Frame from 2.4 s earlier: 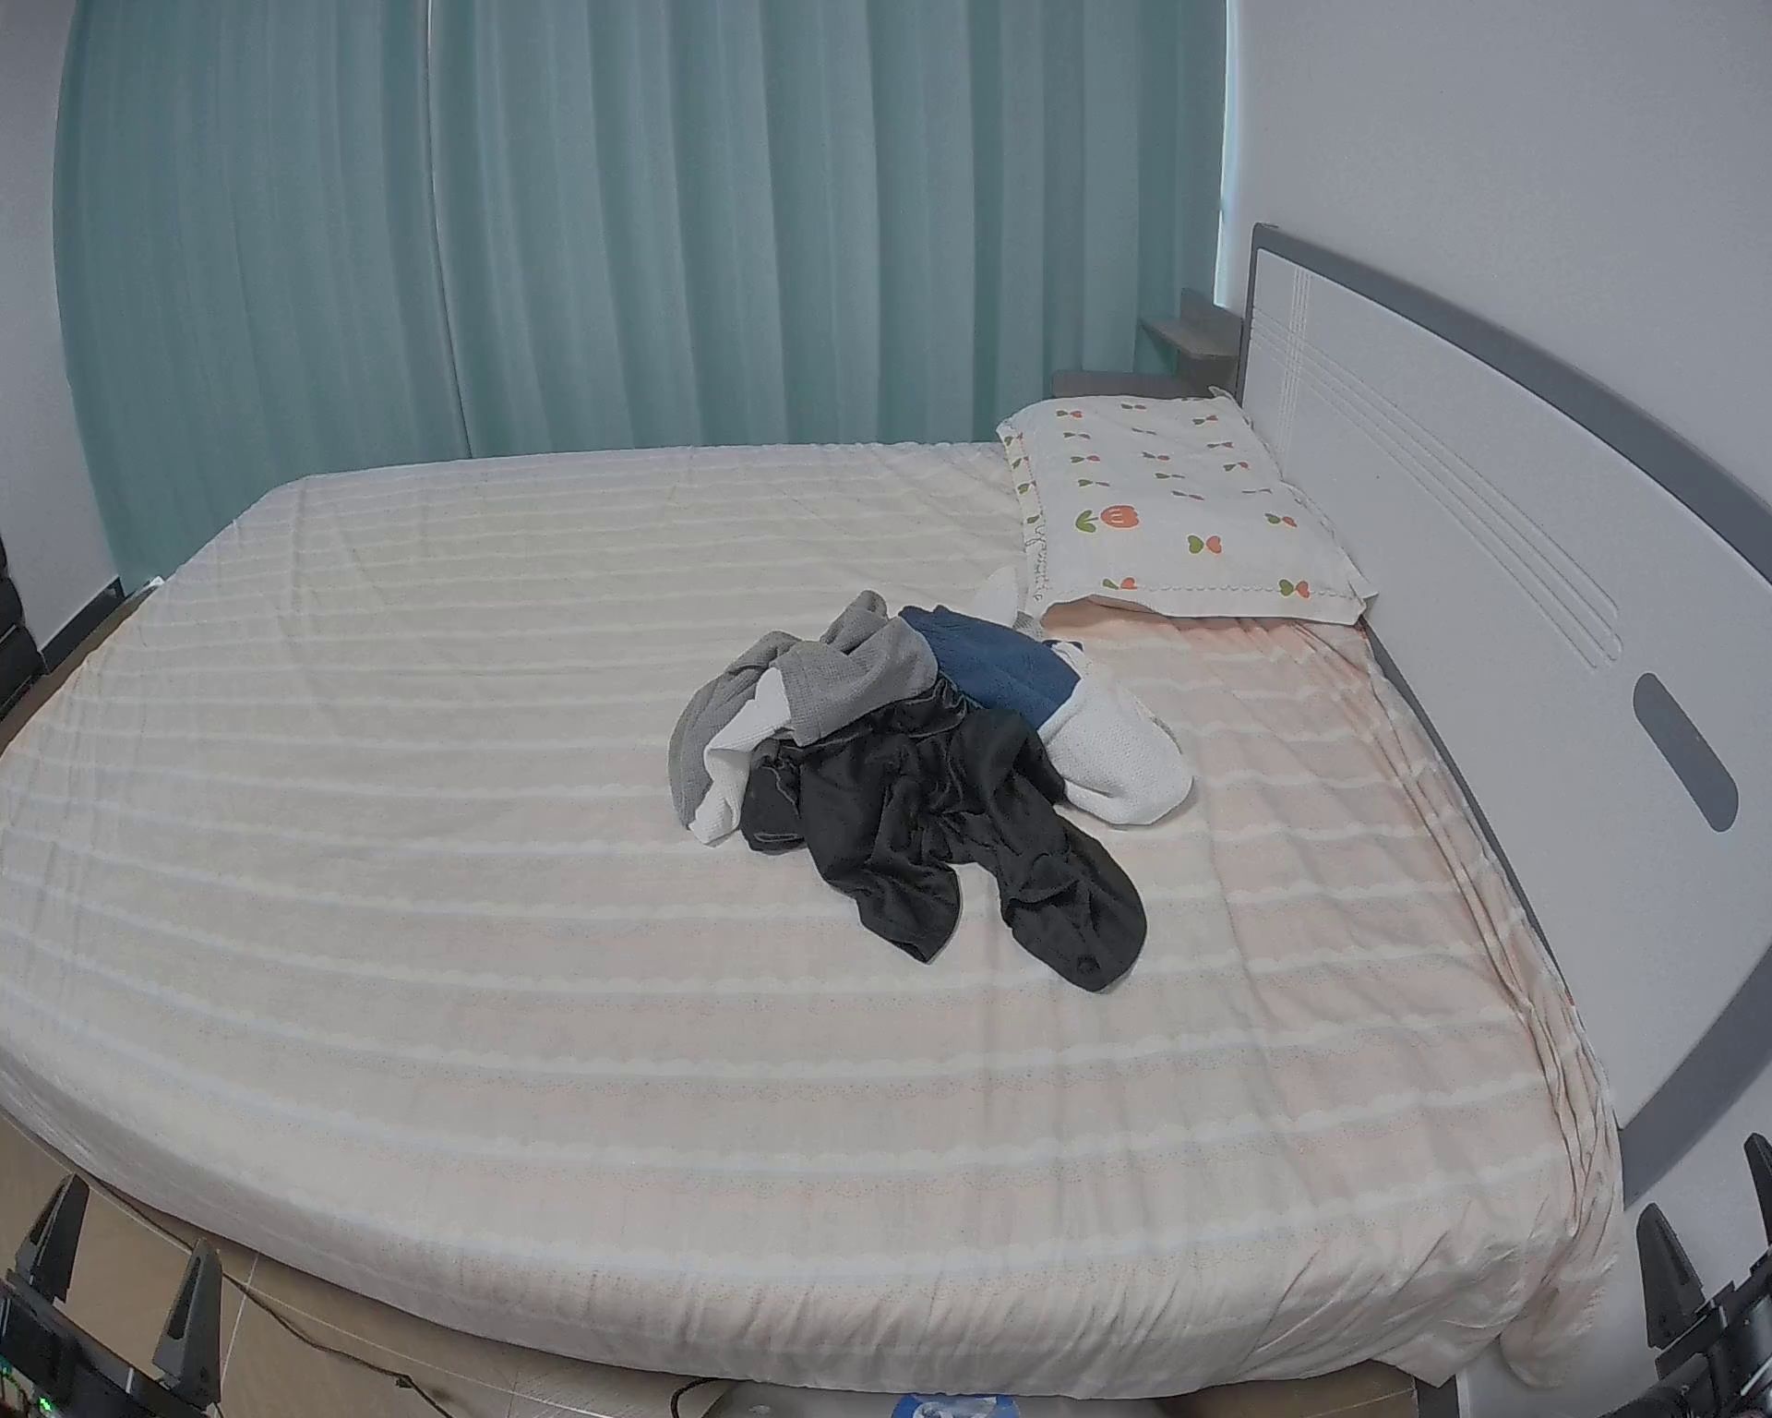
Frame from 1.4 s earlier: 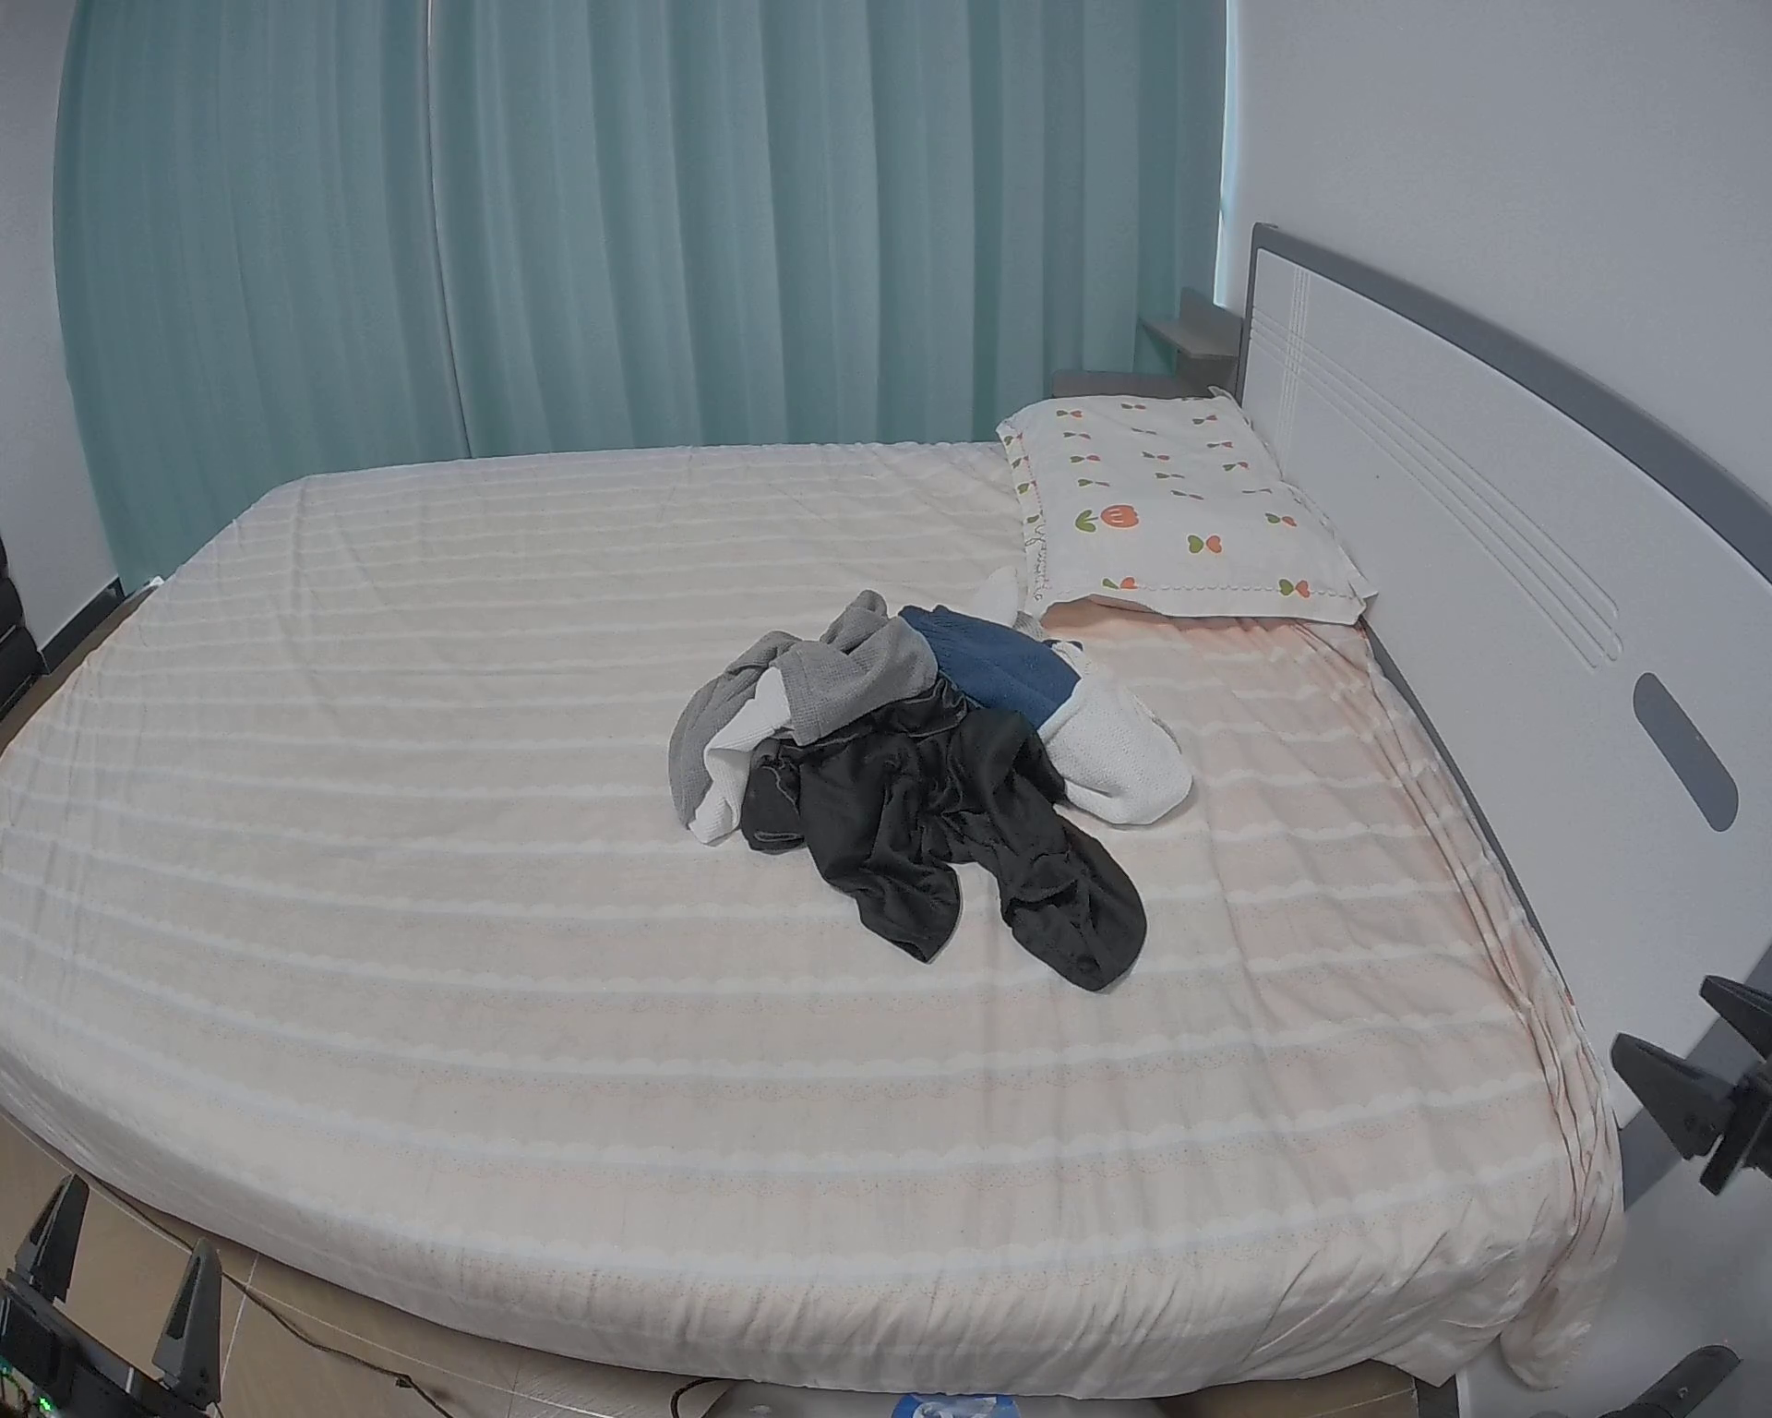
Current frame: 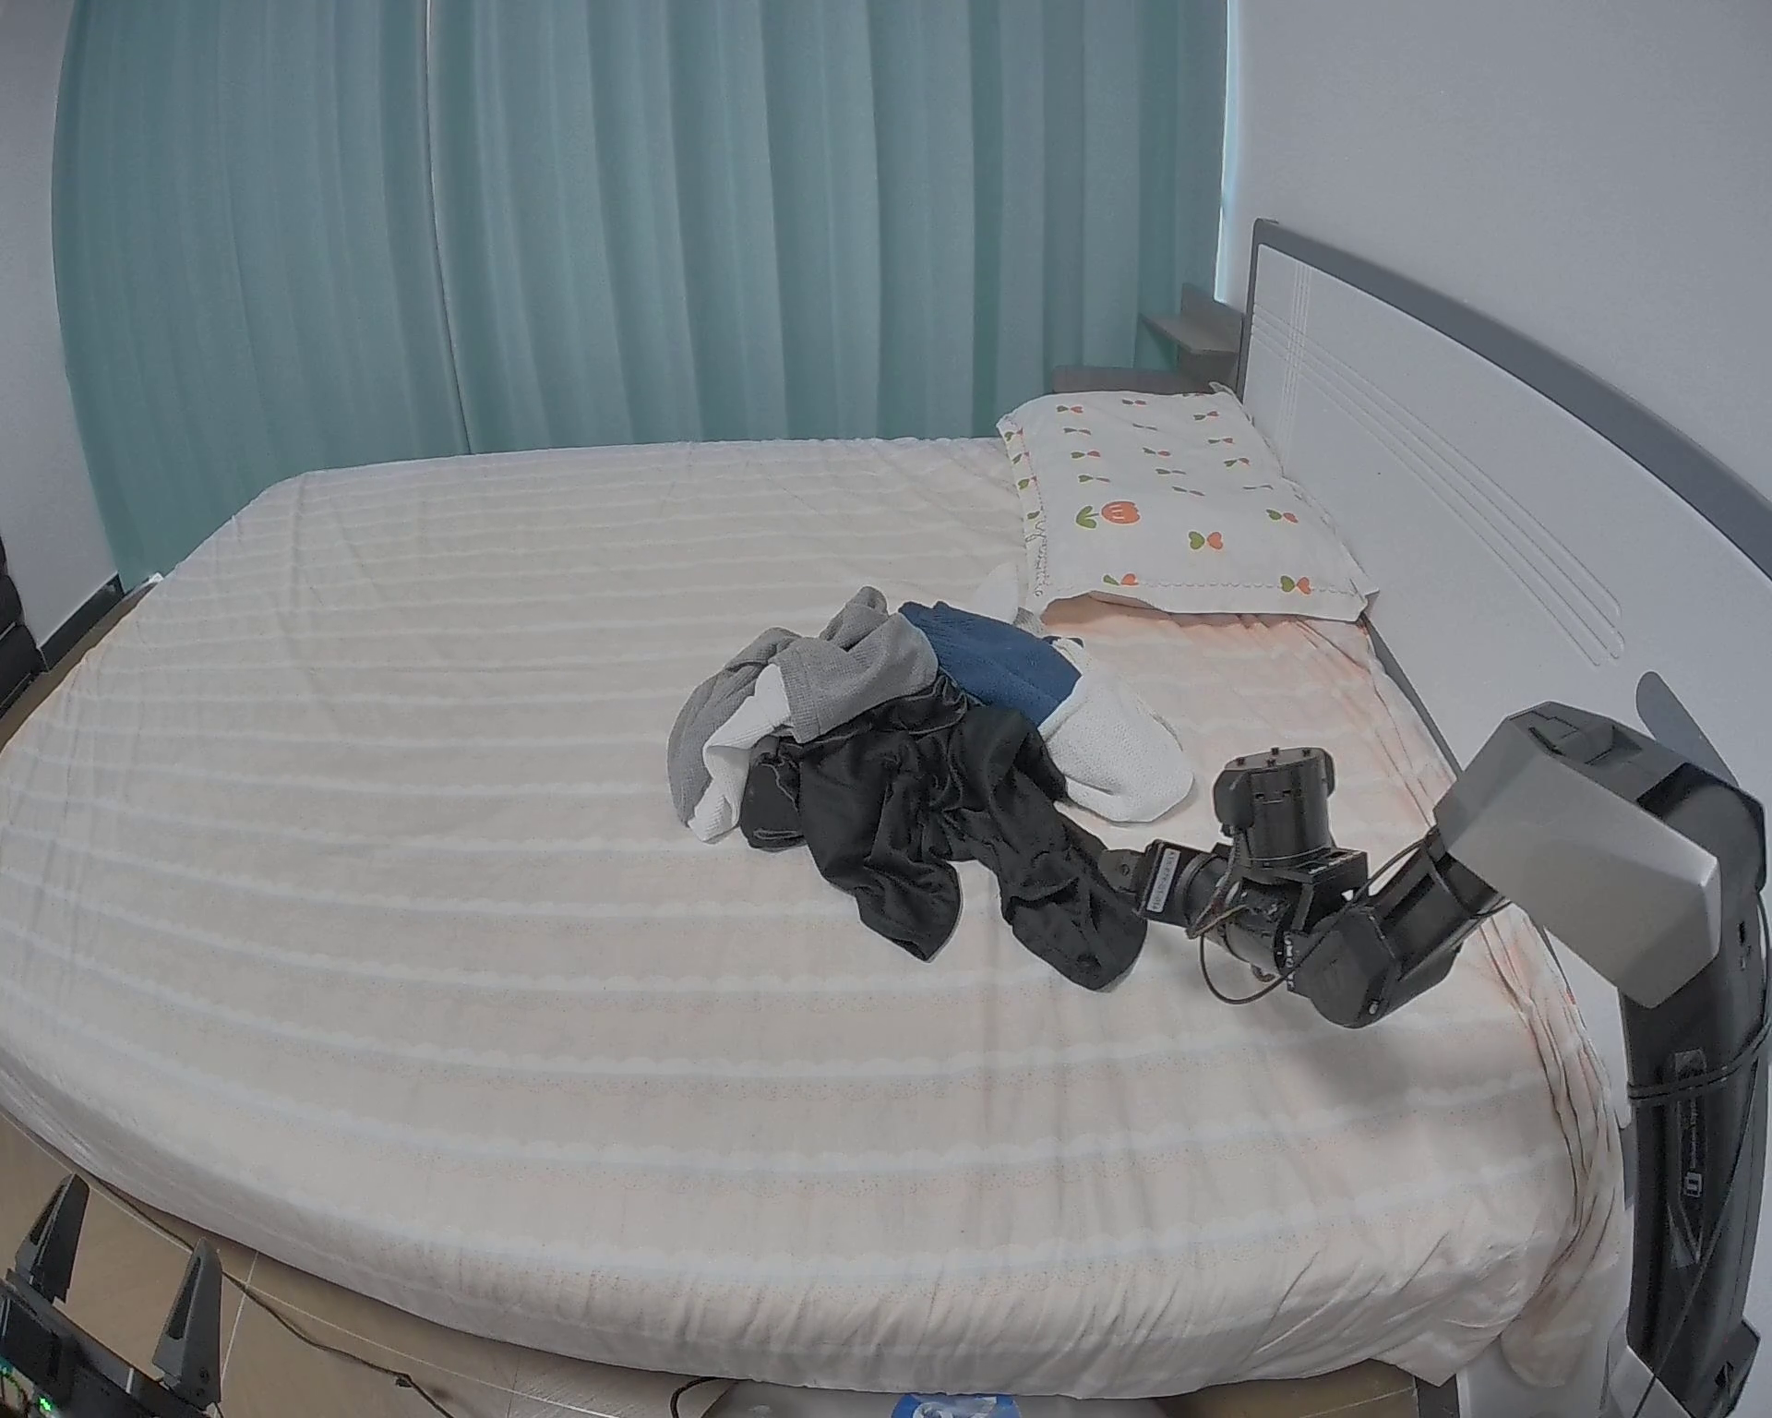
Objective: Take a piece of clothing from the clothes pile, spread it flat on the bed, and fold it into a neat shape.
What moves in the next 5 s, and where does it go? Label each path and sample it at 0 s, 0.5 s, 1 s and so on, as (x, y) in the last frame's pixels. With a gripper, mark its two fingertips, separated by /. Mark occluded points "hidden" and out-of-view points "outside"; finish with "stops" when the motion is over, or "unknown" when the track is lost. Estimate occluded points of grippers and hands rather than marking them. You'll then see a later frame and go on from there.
black T-shirt: (966, 825) (966, 825) (966, 825) (966, 825) (976, 835) (1019, 879) (1042, 893) (1047, 897) (1053, 901) (1074, 907) (1107, 913)
robot's left gripper: (82, 1179)/(204, 1243) (82, 1179)/(204, 1243) (82, 1179)/(204, 1243) (82, 1179)/(204, 1243) (82, 1179)/(204, 1243) (82, 1178)/(207, 1246) (46, 1139)/(169, 1217) outside/(84, 1001) (201, 853)/(343, 934) (475, 864)/(635, 928) (766, 915)/(944, 956)
robot's right gripper: (1104, 851)/(1210, 880) (1039, 882)/(1146, 911) (1045, 907)/(1104, 923) (1099, 874)/(1104, 878) (1178, 920)/(1183, 924) (1273, 949)/(1278, 952) (1279, 923)/(1284, 926) (1277, 904)/(1282, 907) (1278, 891)/(1283, 894) (1223, 864)/(1230, 866) (1284, 698)/(1289, 701)

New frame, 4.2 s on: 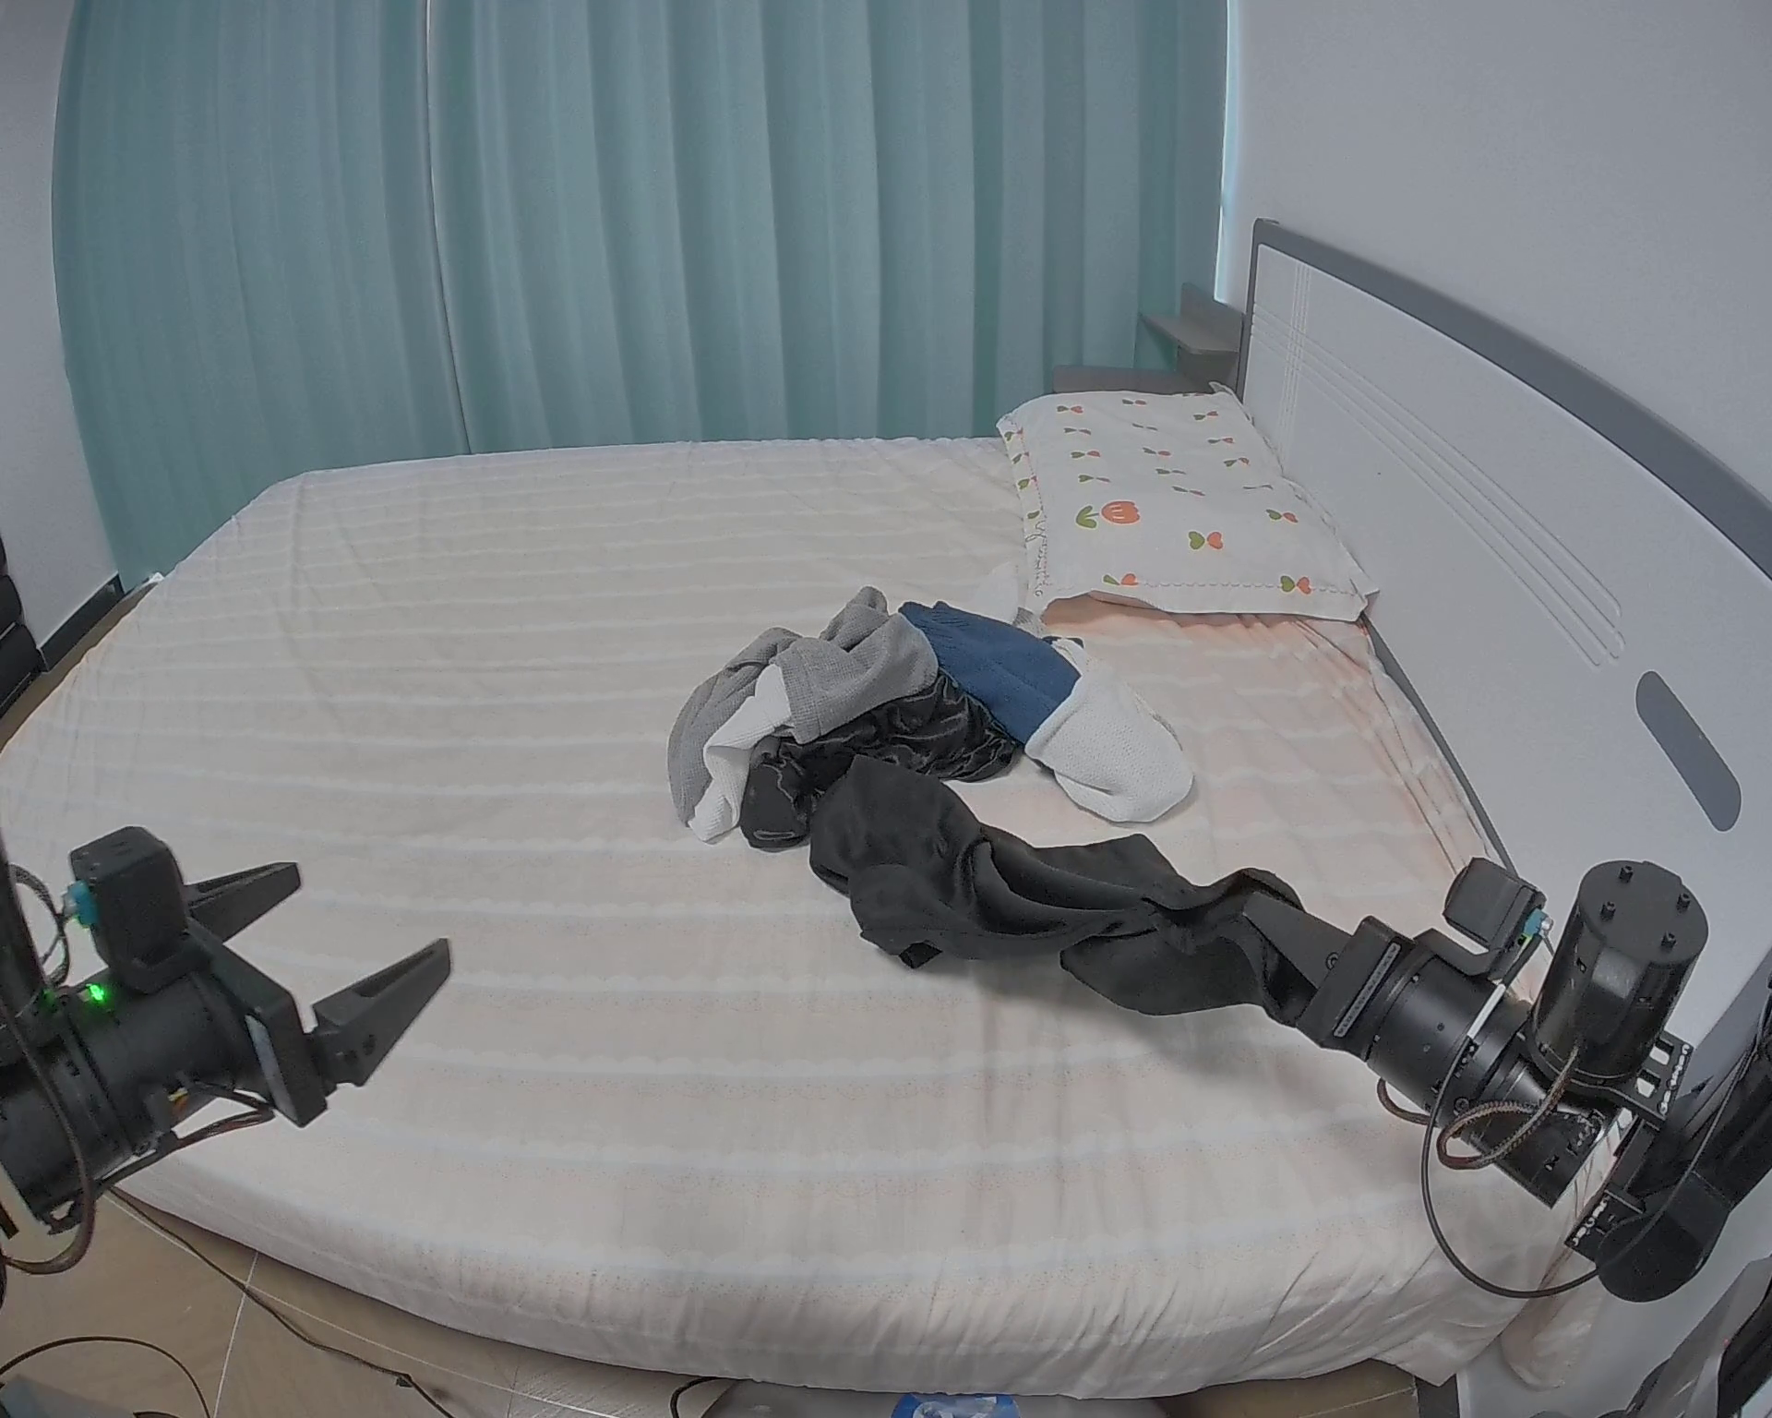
black T-shirt: (1055, 903) (1087, 909) (1109, 915) (1094, 917) (1109, 903) (1114, 875) (1119, 854) (1123, 869) (1111, 911) (1016, 924) (922, 936)
robot's left gripper: (313, 873)/(460, 947) (597, 900)/(765, 956) (817, 926)/(991, 957) (867, 909)/(1029, 910) (808, 970)/(963, 976) (771, 987)/(919, 989) (838, 962)/(975, 960) (883, 932)/(940, 925) (805, 869)/(813, 867) (621, 755)/(628, 749) (538, 840)/(544, 835)
robot's right gripper: (1260, 886)/(1265, 889) (1224, 767)/(1231, 769) (1281, 700)/(1286, 702) (1199, 702)/(1204, 704) (1285, 652)/(1289, 655) (1253, 557)/(1257, 561) (1228, 464)/(1231, 469) (1258, 468)/(1261, 473) (1322, 536)/(1325, 541) (1317, 605)/(1320, 611) (1315, 618)/(1319, 623)

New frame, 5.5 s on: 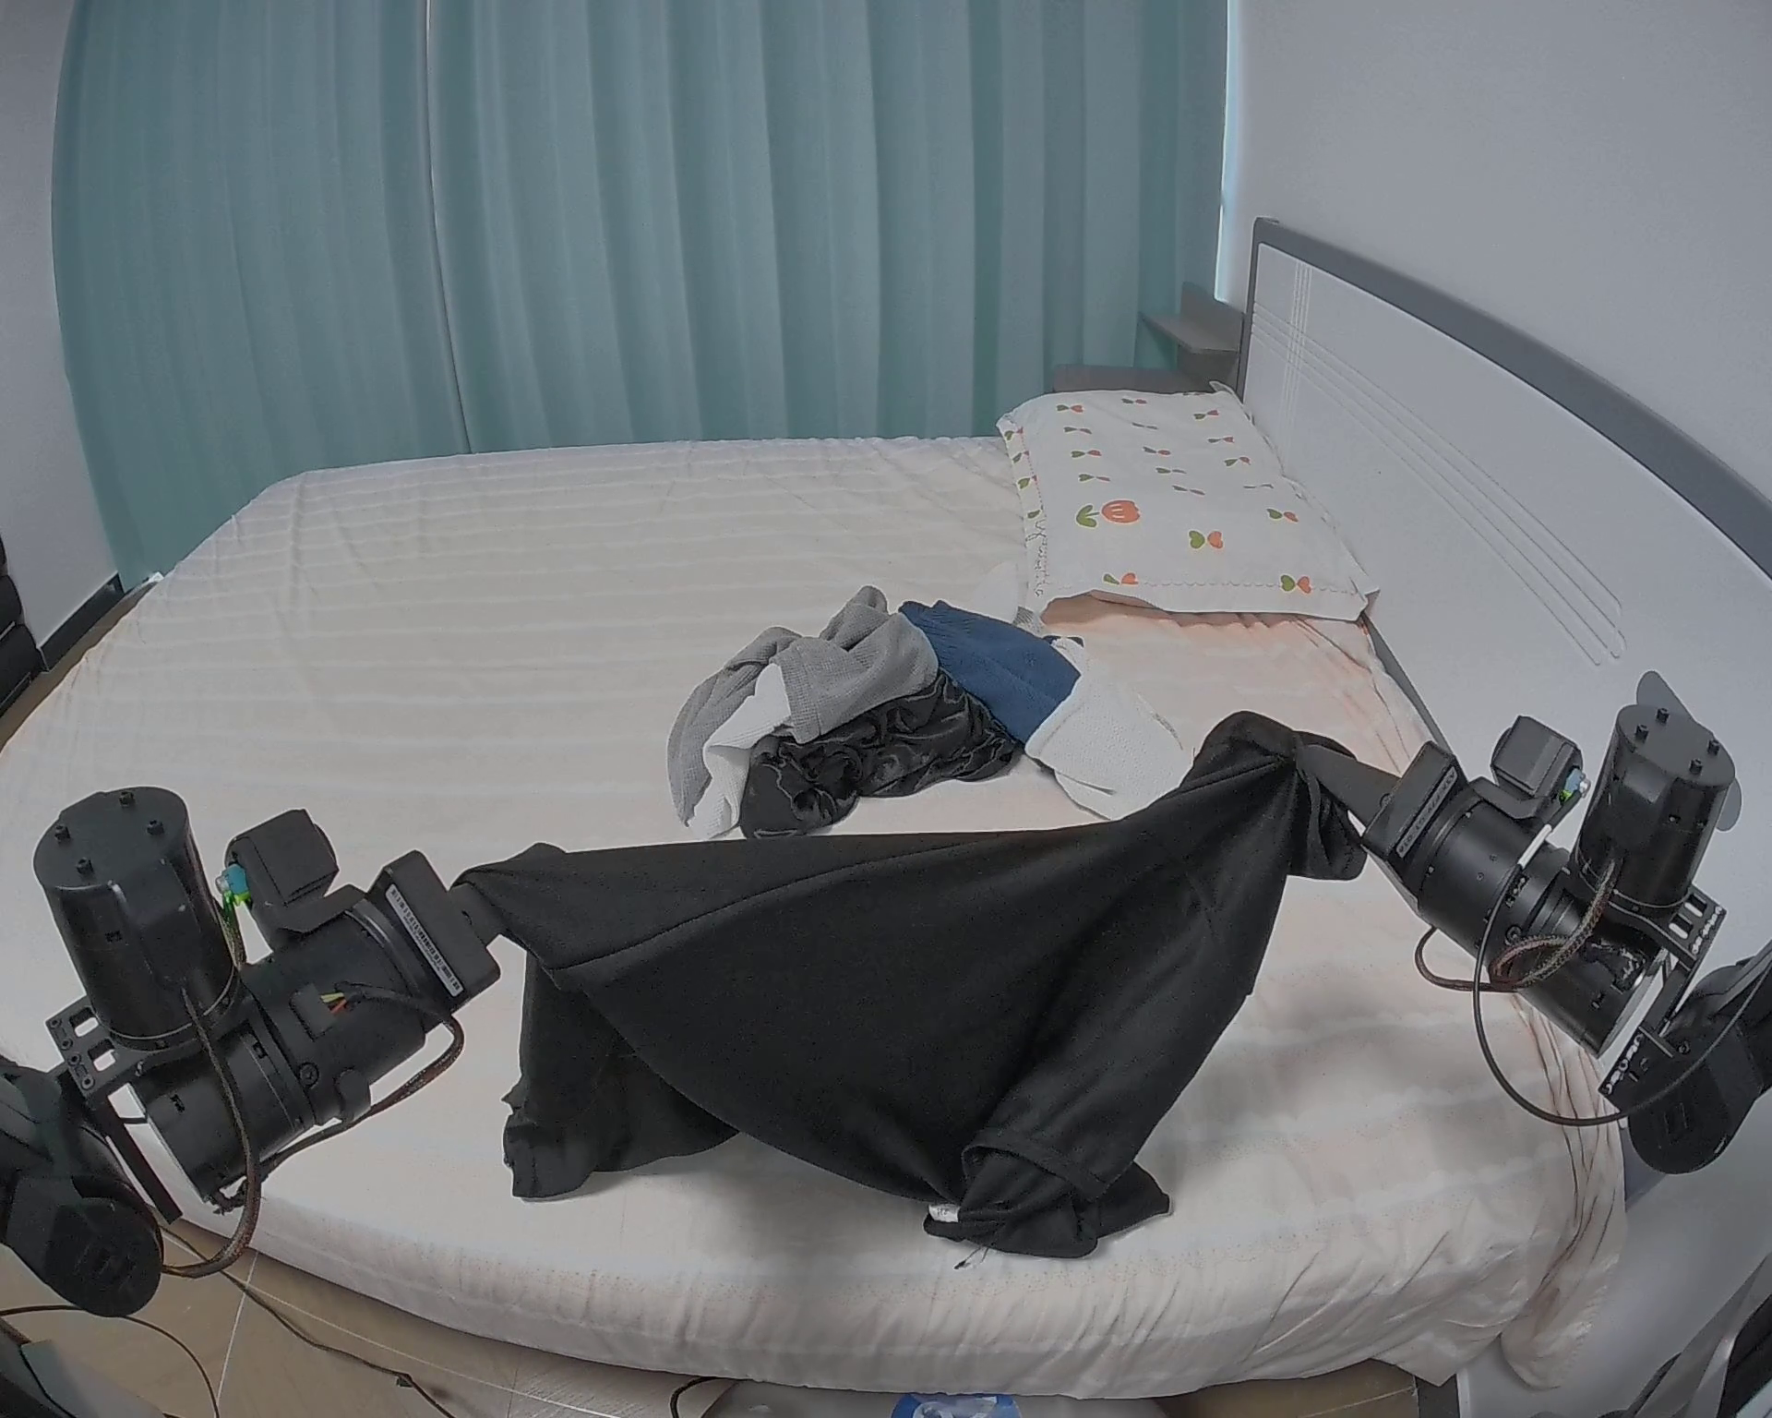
black T-shirt: (922, 1000) (947, 1011) (965, 985) (971, 975) (974, 968) (968, 975) (959, 985) (963, 992) (975, 997) (987, 990) (996, 967)
robot's left gripper: (546, 871)/(552, 865) (599, 923)/(605, 917) (608, 919)/(613, 913) (607, 909)/(612, 902) (593, 888)/(598, 881) (586, 878)/(590, 872) (579, 872)/(583, 866) (579, 878)/(583, 871) (583, 882)/(587, 876) (585, 889)/(590, 883) (538, 866)/(543, 859)
robot's right gripper: (1319, 747)/(1323, 751) (1345, 764)/(1348, 769) (1361, 740)/(1364, 746) (1358, 735)/(1360, 740) (1360, 713)/(1363, 719) (1358, 687)/(1360, 692) (1351, 697)/(1354, 702) (1353, 693)/(1355, 699) (1378, 660)/(1380, 666) (1403, 671)/(1405, 676) (1507, 579)/(1508, 584)

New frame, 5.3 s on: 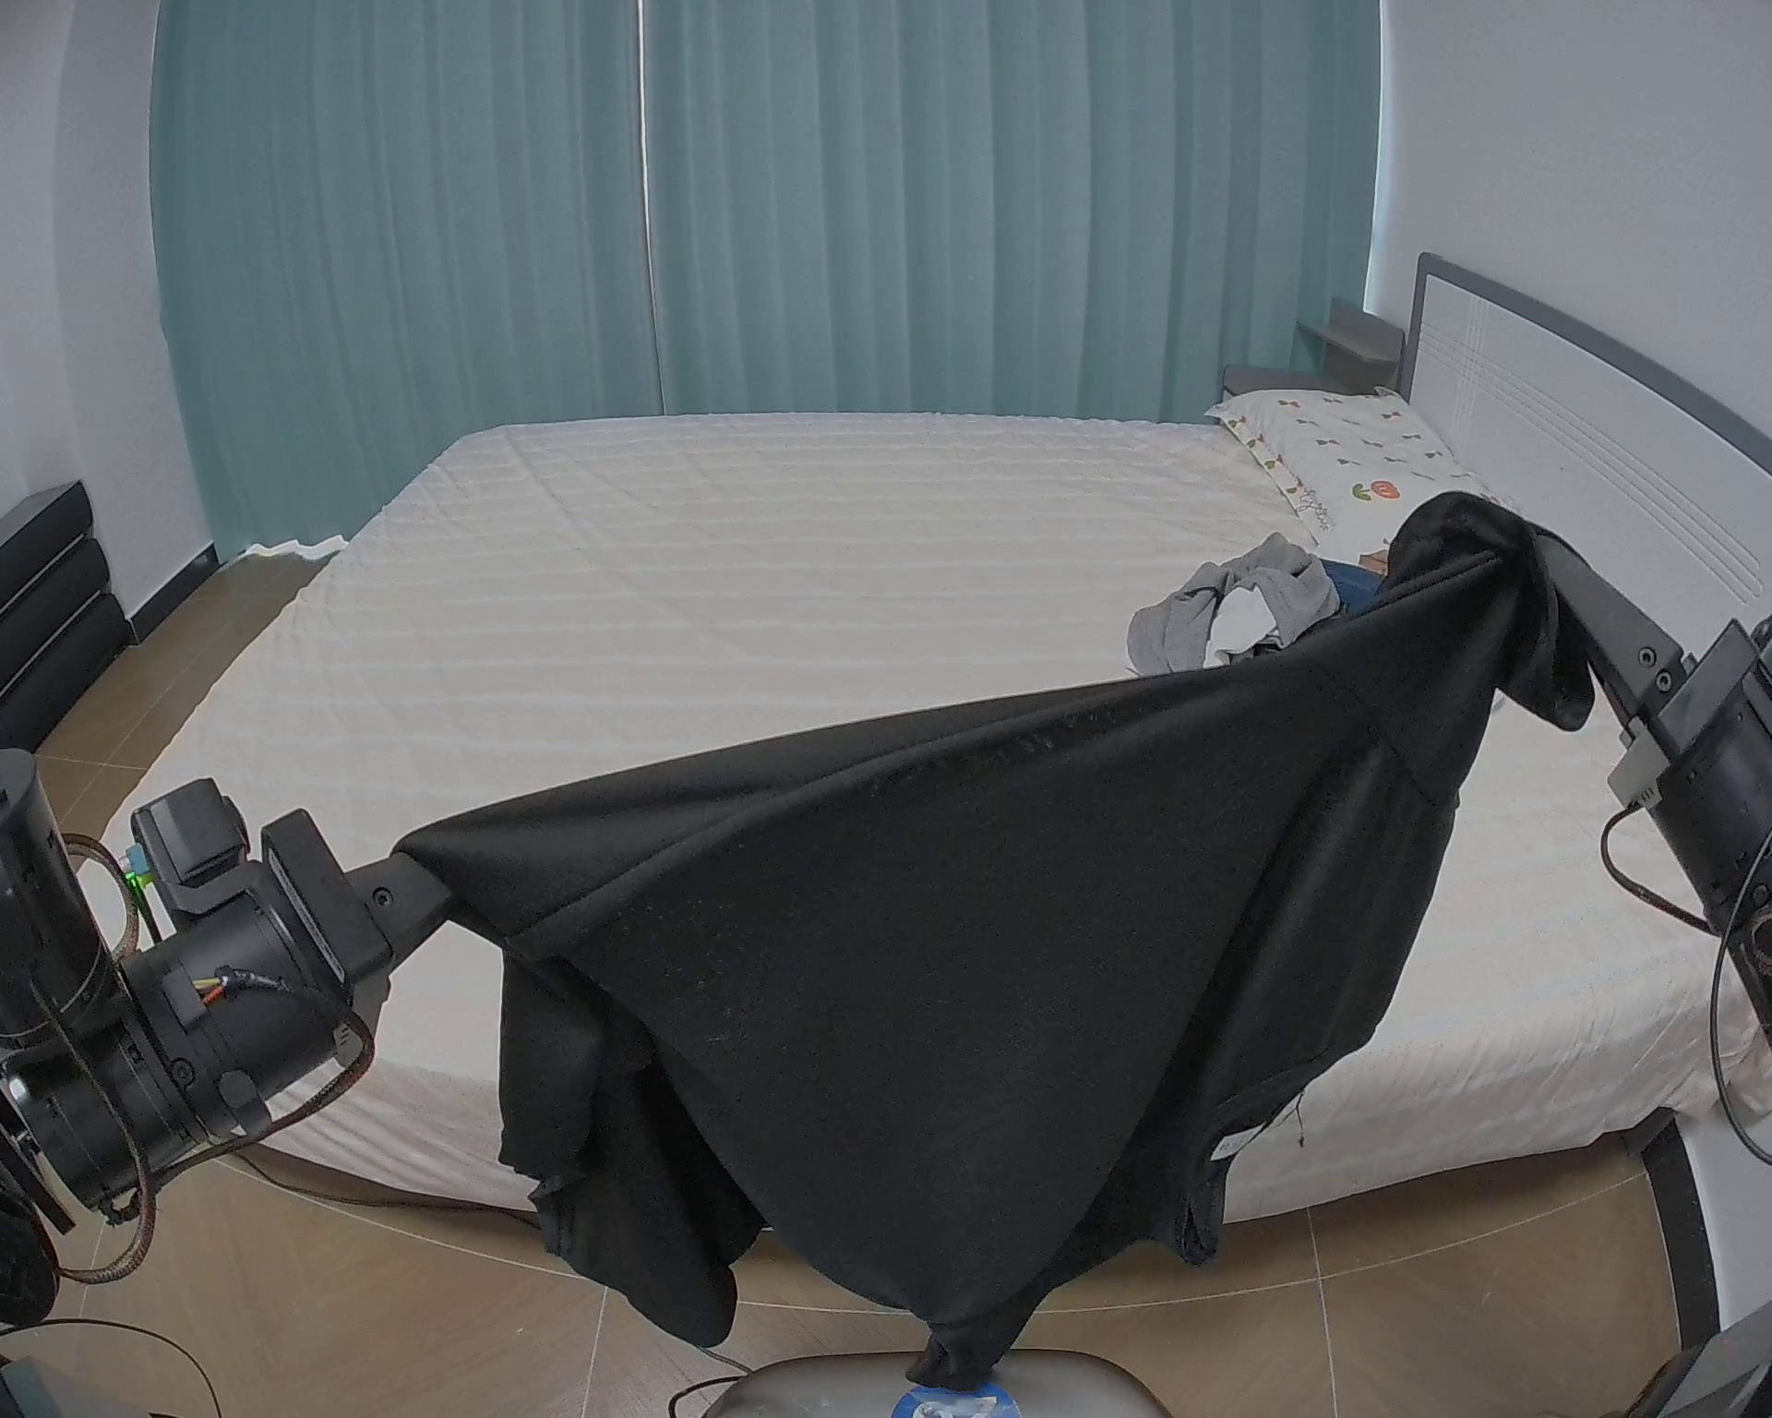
black T-shirt: (1002, 953) (993, 845) (998, 851) (992, 919) (983, 974) (974, 1028) (966, 1073) stops
robot's left gripper: (501, 834)/(504, 826) (513, 754)/(517, 745) (618, 750)/(624, 742) (681, 819)/(686, 813) (714, 866)/(719, 860) (699, 922)/(760, 841) (636, 884)/(699, 782) (629, 958)/(696, 855) (603, 1031)/(671, 925) (597, 1102)/(660, 996) (600, 1113)/(663, 1010)
robot's right gripper: (1559, 523)/(1559, 529) (1471, 318)/(1473, 324) (1339, 308)/(1343, 313) (1241, 449)/(1246, 453) (1204, 623)/(1208, 626) (1159, 686)/(1227, 729) (1199, 684)/(1272, 744) (1203, 796)/(1283, 849) (1269, 908)/(1345, 963) (1280, 1007)/(1356, 1061) (1228, 1030)/(1306, 1079)

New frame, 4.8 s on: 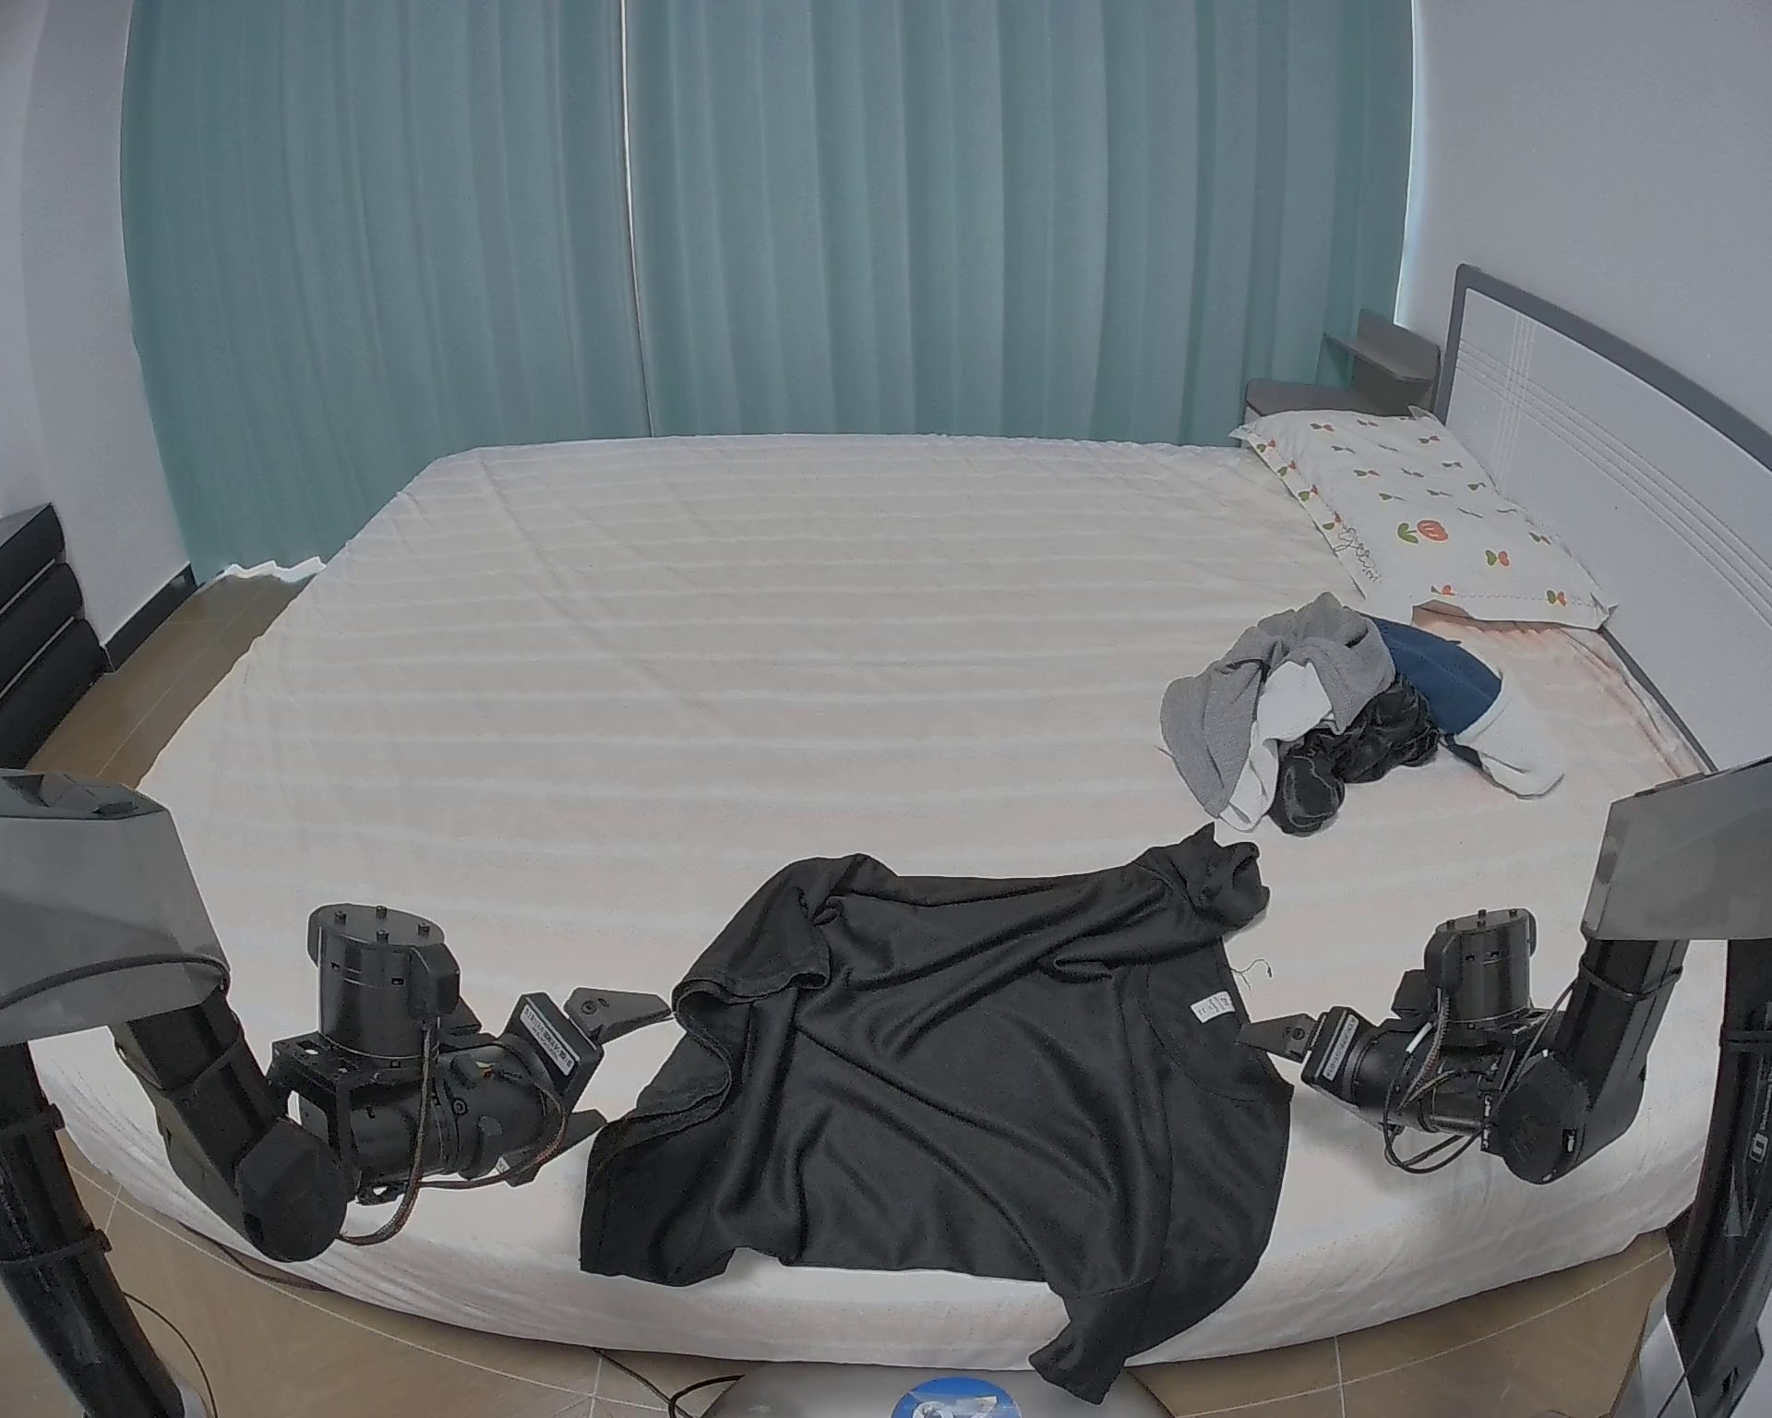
black T-shirt: (961, 1080) (961, 1080) (981, 1075) (1016, 1060) (1027, 1052) (1022, 1052) stops
robot's left gripper: (602, 1111)/(665, 1006) (600, 1113)/(663, 1010) (593, 1118)/(656, 1016) (592, 1109)/(655, 1011) (595, 1119)/(671, 1034) (602, 1143)/(697, 1079) (598, 1148)/(701, 1096) (598, 1155)/(705, 1110) (599, 1152)/(706, 1106) (618, 1142)/(677, 1116) (597, 1100)/(602, 1097)
robot's right gripper: (1245, 1022)/(1323, 1073) (1228, 1053)/(1273, 1079) (1337, 996)/(1341, 1000) (1443, 865)/(1446, 870) (1400, 855)/(1453, 931) (1357, 891)/(1415, 964) (1332, 920)/(1392, 989) (1320, 932)/(1382, 1001) (1317, 942)/(1379, 1010) stops

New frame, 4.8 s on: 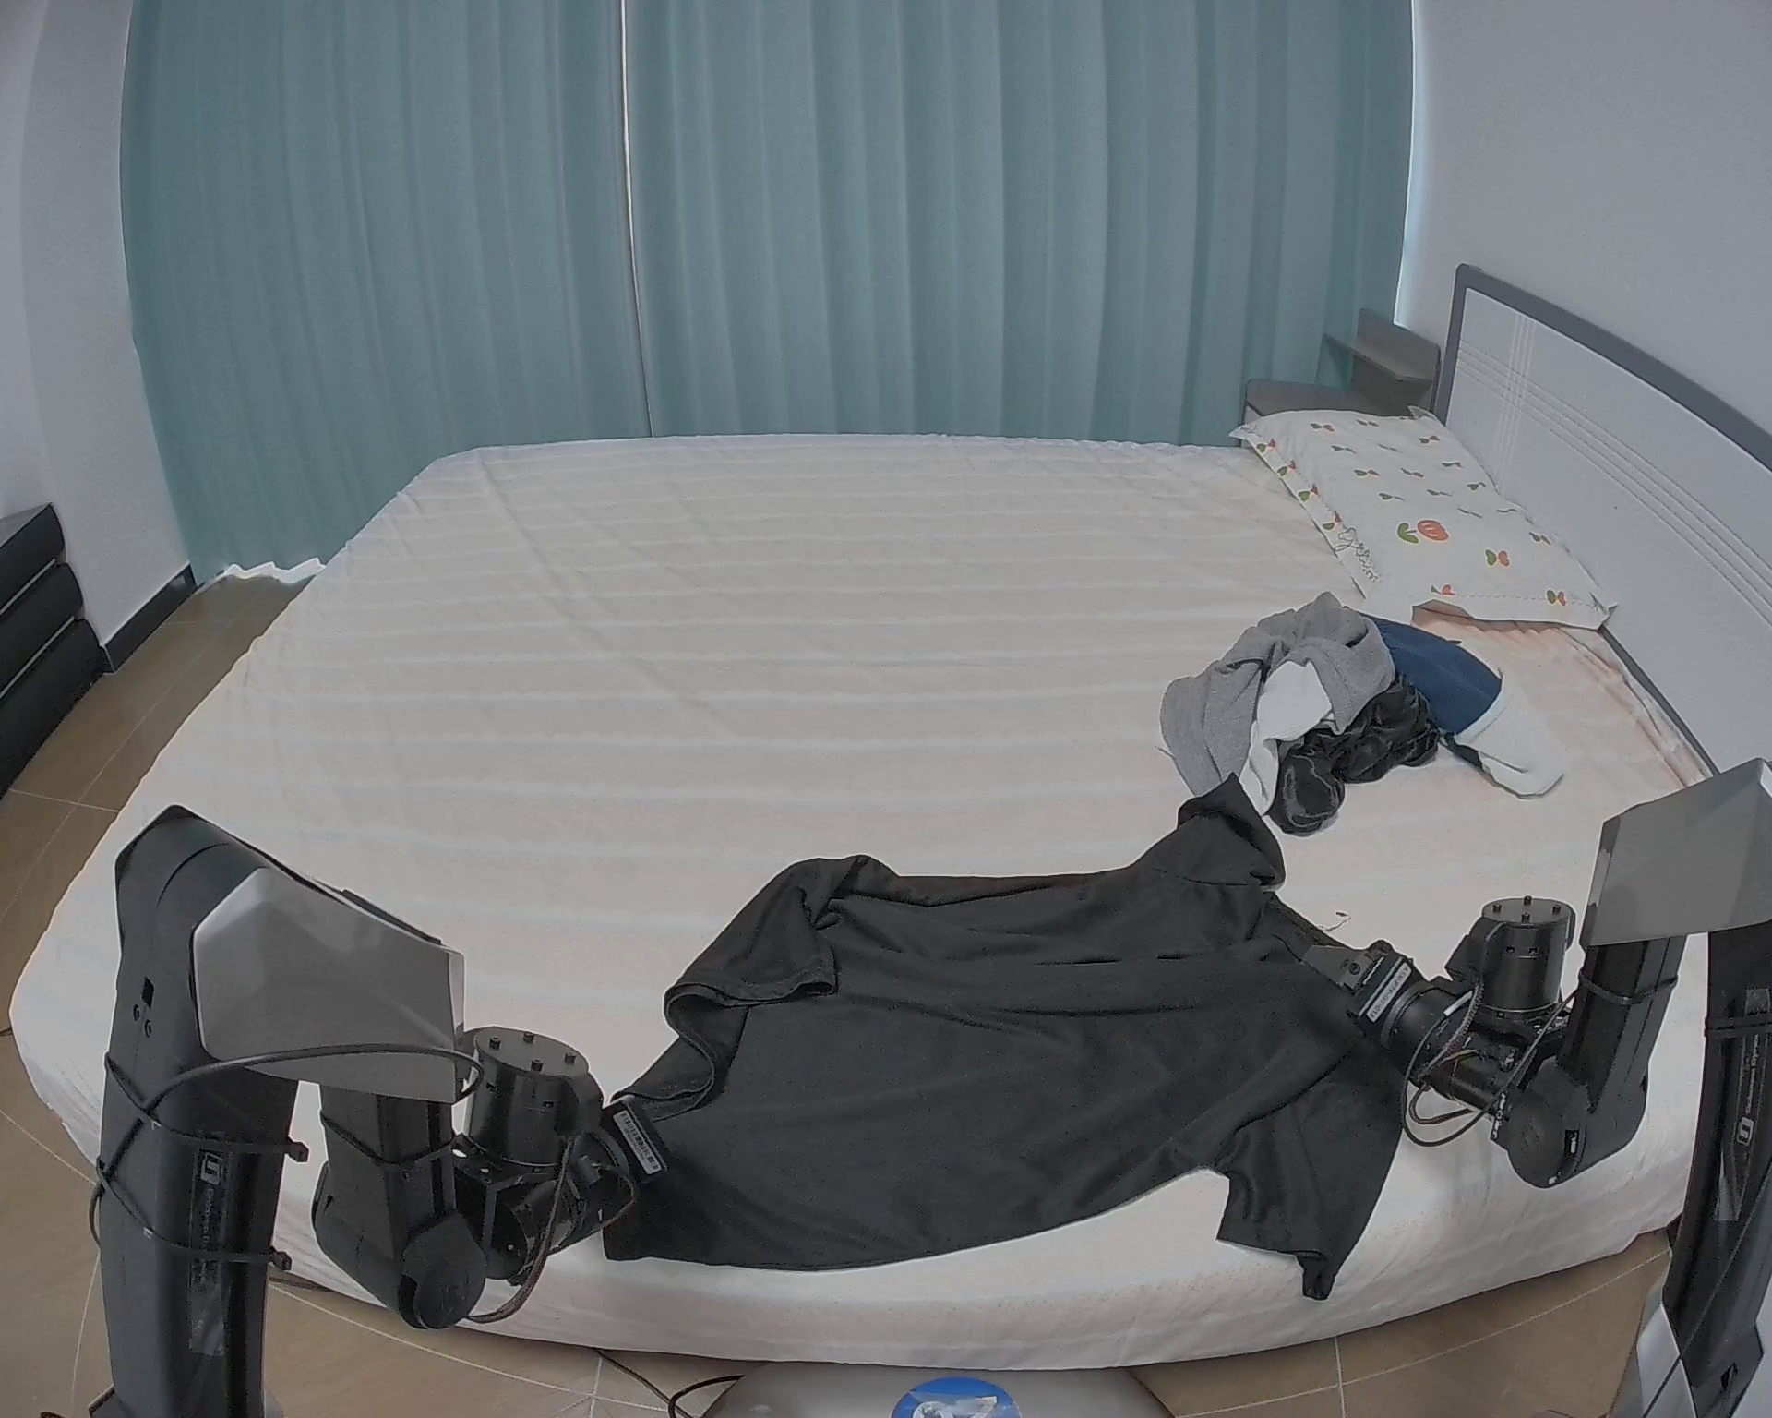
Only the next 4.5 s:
black T-shirt: (1016, 1052) (1001, 1049) (986, 1047) (990, 1052) (1002, 1061) (1002, 1061) (1004, 1061) (968, 1063) (922, 1075) (922, 1075)
robot's left gripper: (627, 1121)/(633, 1118) (544, 1067)/(549, 1063) (541, 1066)/(546, 1062) (537, 1093)/(542, 1089) (534, 1140)/(555, 1126) (507, 1132)/(594, 1064) (549, 1109)/(631, 1036) (558, 1101)/(638, 1025) (552, 1094)/(629, 1015) (548, 1089)/(621, 1006)
robot's right gripper: (1315, 945)/(1377, 1012) (1329, 983)/(1392, 1046) (1294, 1076)/(1362, 1114) (1368, 1170)/(1373, 1171) (1413, 1149)/(1425, 1149) (1370, 1035)/(1453, 1076) (1323, 955)/(1373, 1041) (1307, 954)/(1357, 1038) (1294, 968)/(1346, 1051) (1286, 981)/(1339, 1062)

